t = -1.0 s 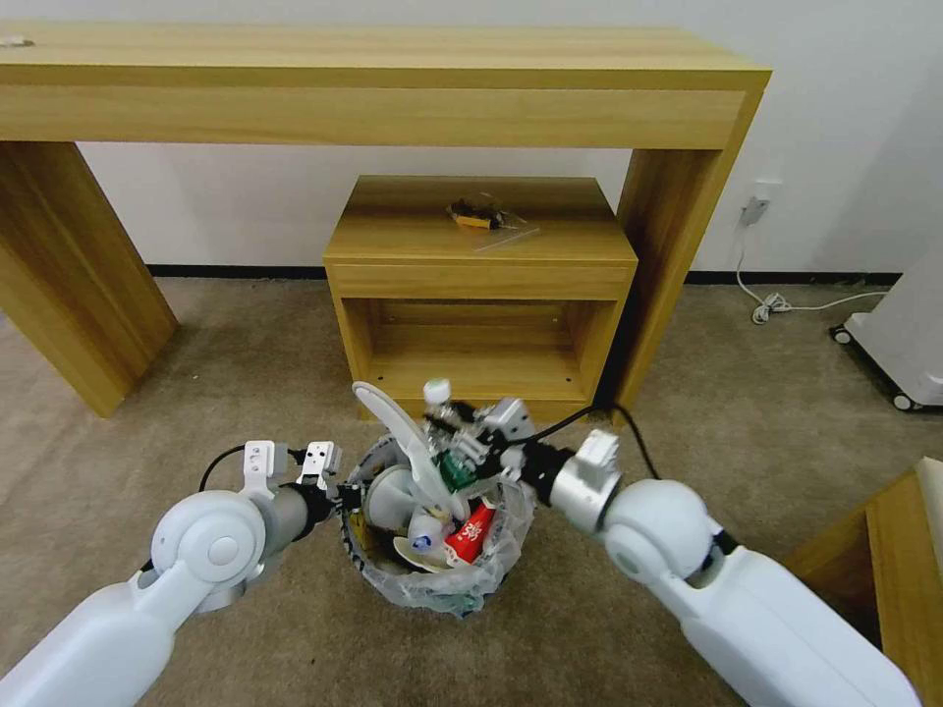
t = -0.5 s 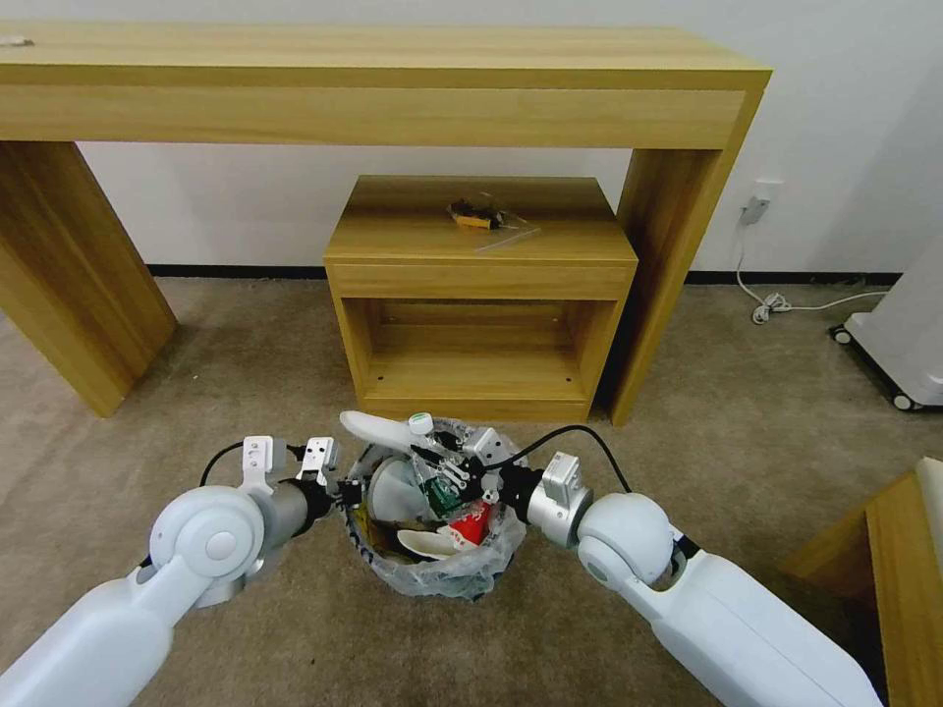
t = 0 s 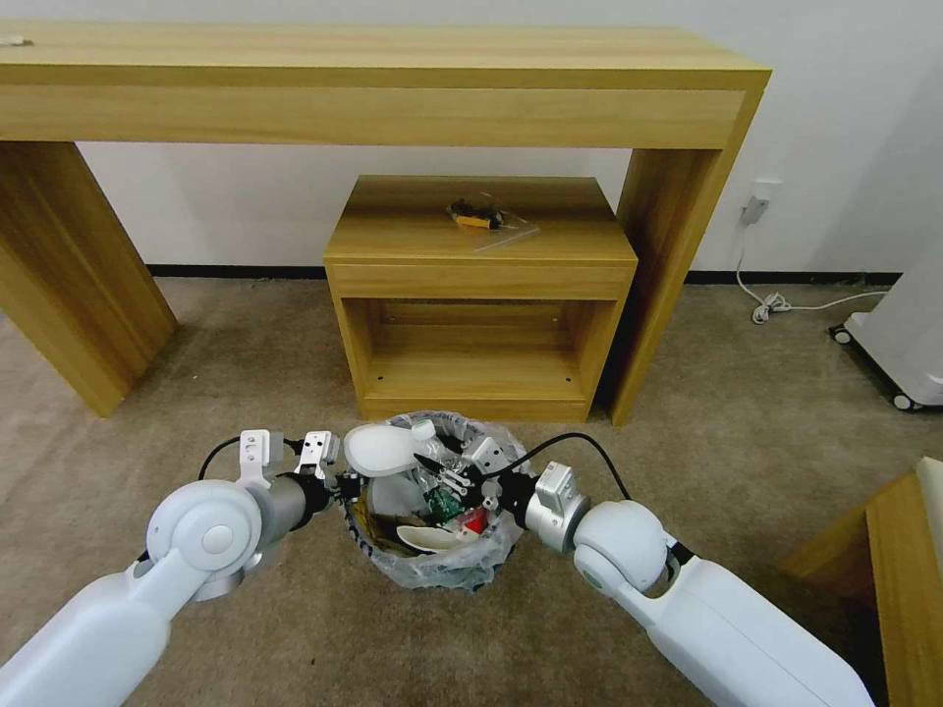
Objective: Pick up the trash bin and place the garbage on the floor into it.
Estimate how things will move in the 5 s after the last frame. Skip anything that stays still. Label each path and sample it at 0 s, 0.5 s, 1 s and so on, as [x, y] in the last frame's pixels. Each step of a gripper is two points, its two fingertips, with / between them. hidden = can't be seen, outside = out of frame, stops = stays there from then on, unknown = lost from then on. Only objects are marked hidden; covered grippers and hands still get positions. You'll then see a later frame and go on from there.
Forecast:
trash bin with plastic liner: [435, 501] [432, 505] [430, 507] [417, 505] [399, 501] [375, 500] [329, 512] [301, 521] [304, 517] stops
green-label plastic bottle: [442, 480] [448, 480] [454, 476] [442, 474] [422, 468] [396, 464] [349, 474] [321, 483] [320, 477] stops
white slipper: [395, 454] [395, 455] [392, 454] [377, 454] [358, 455] [333, 459] [283, 476] [253, 489] [261, 485] stops
robot's left gripper: [373, 476]/[374, 476] [372, 477]/[372, 477] [366, 478]/[367, 478] [354, 480]/[354, 480] [338, 476]/[339, 476] [317, 487]/[317, 487] [255, 514]/[255, 514] [238, 525]/[238, 524] [245, 530]/[245, 530] [246, 530]/[251, 528] [222, 538]/[260, 521]
robot's right gripper: [433, 440]/[419, 457] [457, 416]/[418, 458] [478, 385]/[428, 429] [587, 346]/[528, 367] [689, 398]/[621, 404] [719, 415]/[645, 416] [731, 423]/[656, 424] [733, 422]/[658, 423] [732, 421]/[656, 422] stops

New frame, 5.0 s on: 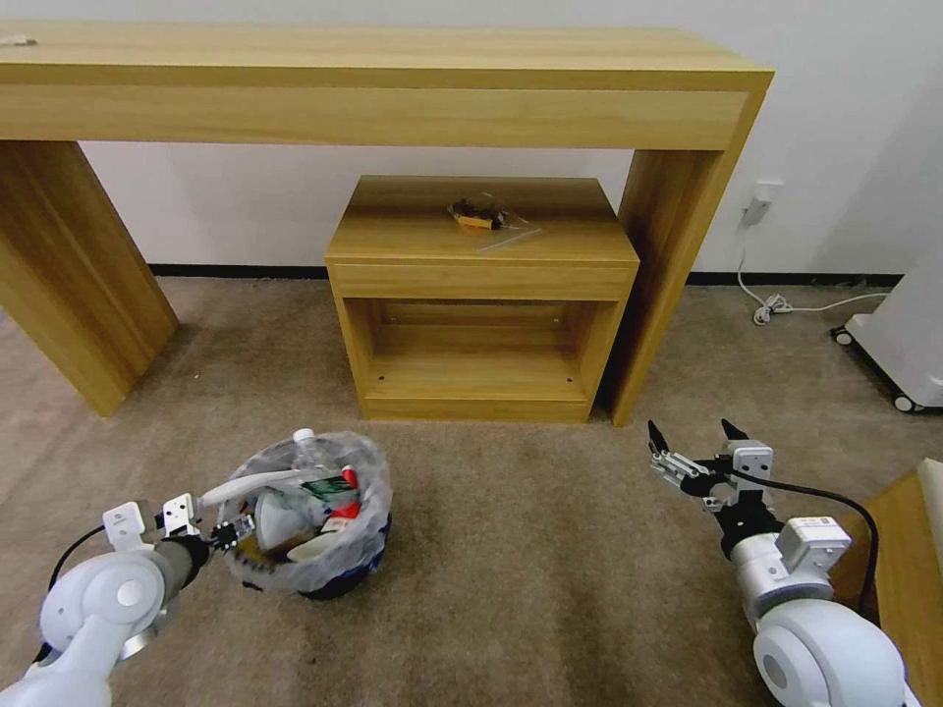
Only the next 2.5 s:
robot's left gripper: [222, 538]/[260, 521] [202, 529]/[259, 501] [190, 510]/[247, 481] [157, 427]/[229, 428] [84, 487]/[171, 478] [185, 508]/[266, 503]
robot's right gripper: [725, 423]/[652, 424] [721, 425]/[649, 426] [726, 420]/[652, 421] [743, 421]/[666, 420] [795, 444]/[702, 441] [811, 488]/[703, 480]

